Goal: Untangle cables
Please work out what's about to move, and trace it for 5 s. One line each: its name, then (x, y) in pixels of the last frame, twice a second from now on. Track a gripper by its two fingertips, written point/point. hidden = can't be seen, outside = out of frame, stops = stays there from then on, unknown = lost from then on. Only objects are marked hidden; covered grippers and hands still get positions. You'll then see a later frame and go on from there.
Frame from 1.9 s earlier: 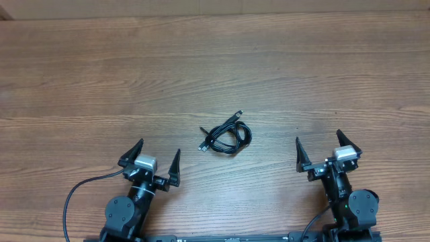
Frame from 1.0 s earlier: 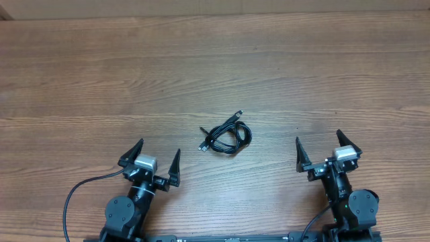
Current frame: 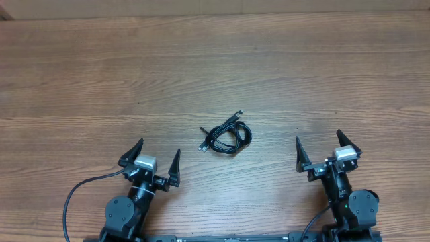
robot's left gripper: (145, 140)/(179, 151) (145, 140)/(179, 151) (145, 140)/(179, 151) (145, 141)/(179, 151) (144, 145)/(178, 155) (140, 147)/(175, 155) (139, 148)/(173, 155) (144, 141)/(177, 149) (148, 139)/(180, 147) (148, 136)/(180, 144) (148, 135)/(180, 142)

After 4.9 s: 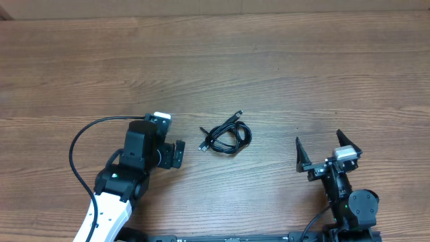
robot's left gripper: (148, 135)/(180, 143) (148, 135)/(180, 142) (148, 134)/(180, 142) (148, 134)/(180, 142) (148, 133)/(181, 141) (152, 133)/(184, 141) (163, 136)/(193, 146) stops

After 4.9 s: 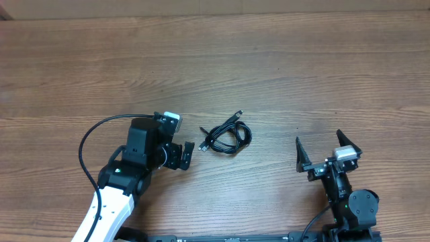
robot's left gripper: (163, 135)/(193, 146) (163, 133)/(193, 144) (163, 136)/(193, 147) (166, 132)/(194, 146) (183, 124)/(207, 145) (201, 124)/(221, 151) (215, 135)/(230, 165) (217, 133)/(236, 159) (220, 138)/(227, 169) (225, 140)/(229, 162) (228, 149)/(228, 150)

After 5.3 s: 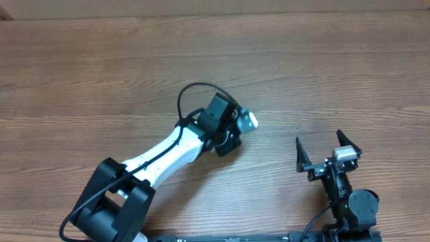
black cable bundle: hidden (249, 131) (262, 138) (263, 125) (256, 122) (253, 121) (242, 114) (236, 113) (241, 117) (250, 123) (253, 125)
robot's left gripper: (236, 135)/(237, 136) (258, 130)/(258, 130) (274, 148)/(274, 148) (265, 129)/(265, 130) (257, 125)/(257, 126) (257, 126)/(257, 126) (242, 117)/(242, 118) (236, 115)/(236, 115) (244, 122)/(243, 122) (248, 126)/(248, 126) (251, 129)/(251, 129)
robot's right gripper: (299, 140)/(336, 131) (299, 140)/(336, 131) (299, 140)/(336, 131) (299, 141)/(332, 136) (300, 144)/(332, 134) (291, 142)/(317, 134) (281, 121)/(307, 118) (276, 109)/(291, 100) (263, 113)/(274, 93) (265, 102)/(276, 79) (264, 102)/(268, 90)

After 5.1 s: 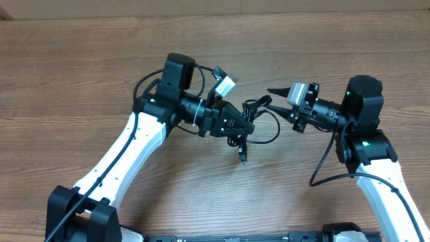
black cable bundle: (253, 125) (254, 124) (253, 124) (244, 129) (219, 134) (224, 137) (240, 141) (250, 137) stops
robot's left gripper: (253, 130)/(253, 131) (254, 128)/(254, 128) (249, 119)/(249, 119) (241, 120)/(241, 120) (223, 130)/(224, 130) (231, 133)/(232, 133) (242, 142)/(242, 142) (250, 139)/(250, 139) stops
robot's right gripper: (264, 102)/(267, 92) (266, 99)/(266, 99) (269, 98)/(269, 98) (268, 104)/(268, 104) (268, 102)/(268, 102) (261, 122)/(274, 94) (261, 126)/(277, 95) (260, 128)/(275, 96) (265, 115)/(270, 105) (265, 116)/(270, 104) (262, 115)/(269, 95)

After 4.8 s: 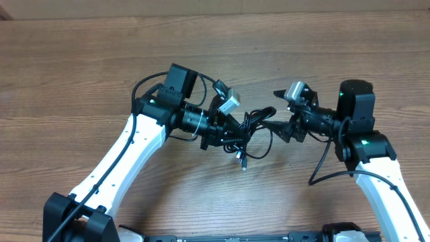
black cable bundle: (250, 133) (249, 134) (252, 128) (261, 120) (270, 109) (278, 100) (276, 105) (264, 116) (257, 120) (253, 121) (249, 121)
robot's left gripper: (249, 138)/(249, 138) (250, 138)/(250, 138) (242, 127)/(248, 140) (224, 120)/(245, 134) (224, 118)/(245, 131) (222, 110)/(246, 120) (226, 99)/(250, 108) (232, 97)/(252, 116) (244, 107)/(248, 112) (247, 110)/(248, 111) (243, 116)/(244, 116)
robot's right gripper: (261, 120)/(273, 94) (264, 108)/(265, 108) (267, 110)/(267, 110) (283, 102)/(283, 102) (297, 99)/(297, 99) (310, 93)/(310, 93) (304, 99)/(304, 99) (287, 111)/(287, 111) (280, 113)/(280, 113) (275, 115)/(283, 114) (273, 116)/(287, 114)

